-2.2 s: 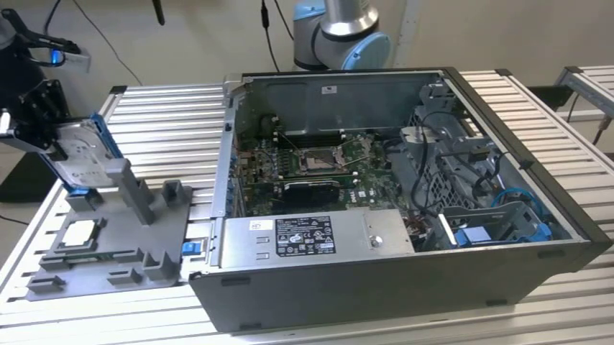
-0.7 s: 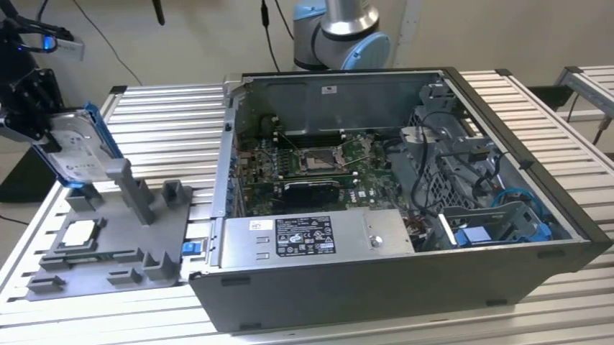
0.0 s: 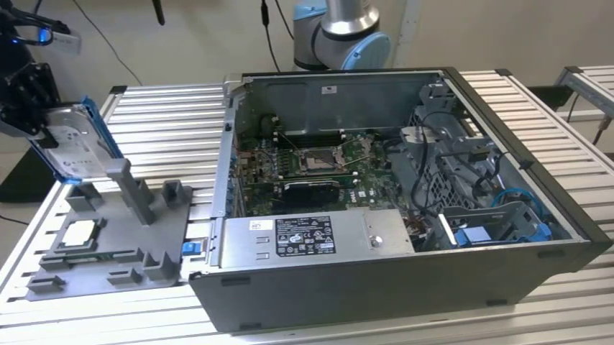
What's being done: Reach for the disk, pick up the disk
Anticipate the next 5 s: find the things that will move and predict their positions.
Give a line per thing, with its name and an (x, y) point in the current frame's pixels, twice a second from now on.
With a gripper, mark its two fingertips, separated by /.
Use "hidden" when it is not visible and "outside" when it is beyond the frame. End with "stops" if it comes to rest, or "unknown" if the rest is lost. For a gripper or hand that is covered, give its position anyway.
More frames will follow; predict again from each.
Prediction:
hard disk in blue caddy: (76, 142) (73, 139) (70, 135) (67, 129) (63, 124) (59, 118) (54, 111) (49, 103) (44, 96) (39, 88) (34, 79)
gripper: (53, 146)/(53, 146) (51, 143)/(51, 143) (48, 140)/(48, 140) (45, 135)/(45, 135) (40, 129)/(40, 129) (35, 122)/(35, 122) (29, 114)/(29, 114) (24, 108)/(24, 108) (18, 100)/(18, 100) (12, 92)/(12, 92) (6, 83)/(6, 83)

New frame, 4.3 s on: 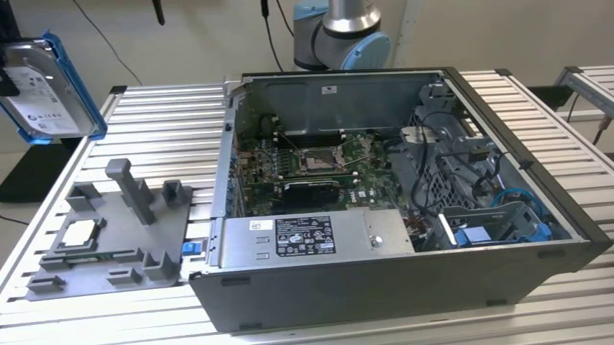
hard disk in blue caddy: (41, 91) (36, 82) (31, 73) (25, 63) (19, 51) (12, 37) (7, 25) (4, 15) (8, 13) (12, 13) (17, 13)
gripper: (15, 95)/(15, 95) (9, 87)/(9, 87) (2, 78)/(2, 78) outside outside outside outside outside outside outside outside

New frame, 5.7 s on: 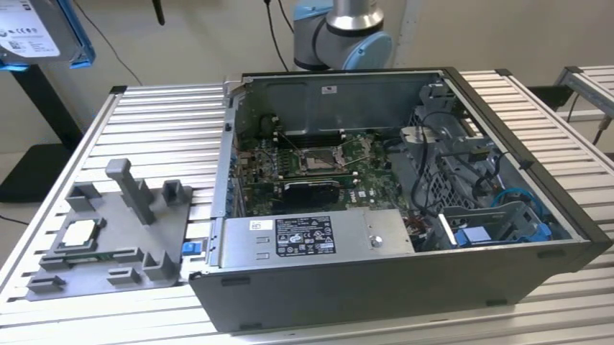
hard disk in blue caddy: (23, 12) (36, 12) (49, 12) (63, 12) (77, 11) (93, 11) (109, 11) (126, 11) (142, 10) (158, 9) (175, 9)

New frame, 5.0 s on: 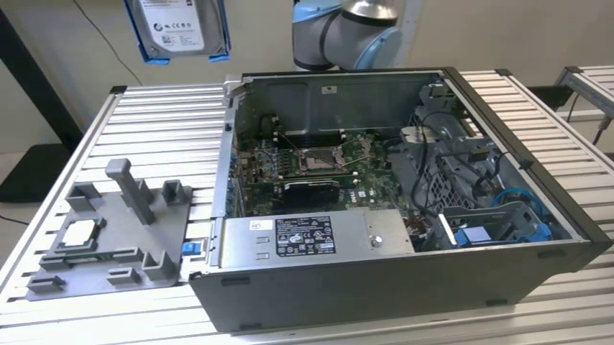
hard disk in blue caddy: (175, 9) (191, 9) (208, 8) (224, 8) (240, 7) (257, 6) (273, 6) (291, 5) (309, 4) (328, 4) (346, 3)

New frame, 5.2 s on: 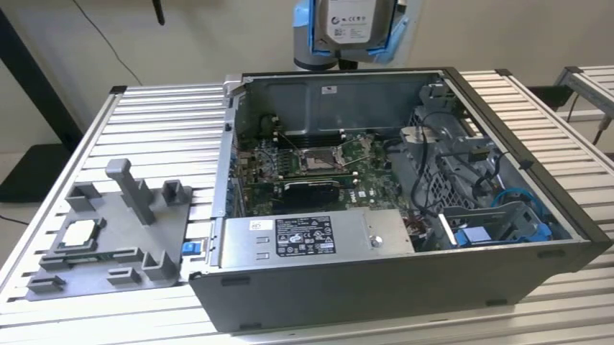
hard disk in blue caddy: (353, 3) (371, 2) (386, 2) (394, 2) (399, 2) (406, 2) (421, 1) (433, 1) (438, 1) (443, 1) (448, 1)

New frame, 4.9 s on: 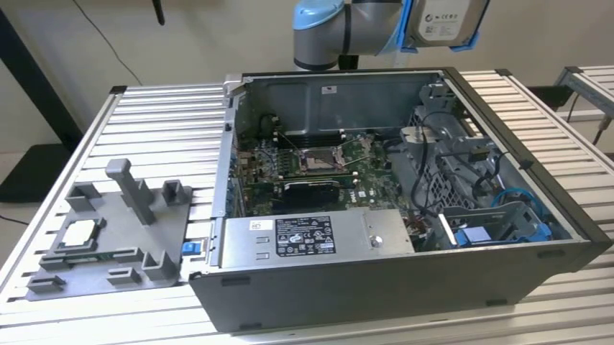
hard disk in blue caddy: (447, 1) (449, 2) (452, 3) (455, 5) (462, 10) (469, 16) (477, 21) (486, 28) (496, 35) (508, 44) (517, 52)
gripper: outside outside outside outside outside (450, 4)/(450, 4) (457, 10)/(457, 10) (465, 17)/(465, 17) (474, 26)/(474, 26) (484, 35)/(484, 35) (495, 45)/(495, 45)

